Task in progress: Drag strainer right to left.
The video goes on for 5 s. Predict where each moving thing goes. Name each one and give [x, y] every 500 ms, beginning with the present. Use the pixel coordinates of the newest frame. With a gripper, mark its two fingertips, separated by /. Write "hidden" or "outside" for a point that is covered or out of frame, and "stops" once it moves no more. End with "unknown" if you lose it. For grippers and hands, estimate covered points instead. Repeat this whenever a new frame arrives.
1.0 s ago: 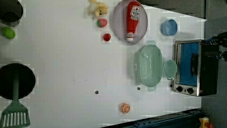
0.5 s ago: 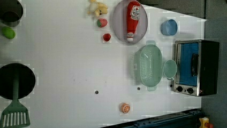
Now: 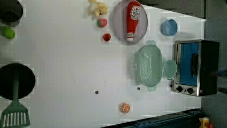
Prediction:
green oval strainer: [148, 66] [148, 66] [148, 66] [148, 66] [148, 67] [144, 68] [133, 70] [123, 70] [110, 69] [106, 69] [97, 71]
black robot gripper: [210, 74]/[217, 90] [166, 71]/[173, 86] [157, 61]/[161, 76] [143, 64]/[146, 78] [140, 65]/[142, 79] [136, 64]/[137, 81] [123, 65]/[124, 83] [112, 63]/[112, 81] [99, 63]/[100, 79] [91, 63]/[92, 80] [82, 63]/[83, 82]

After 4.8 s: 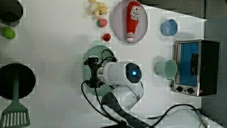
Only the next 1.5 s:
green oval strainer: [99, 71] [93, 70] [90, 70] [90, 70]
black robot gripper: [84, 64]/[85, 82] [77, 62]/[78, 81] [81, 64]/[83, 82] [123, 54]/[129, 72]

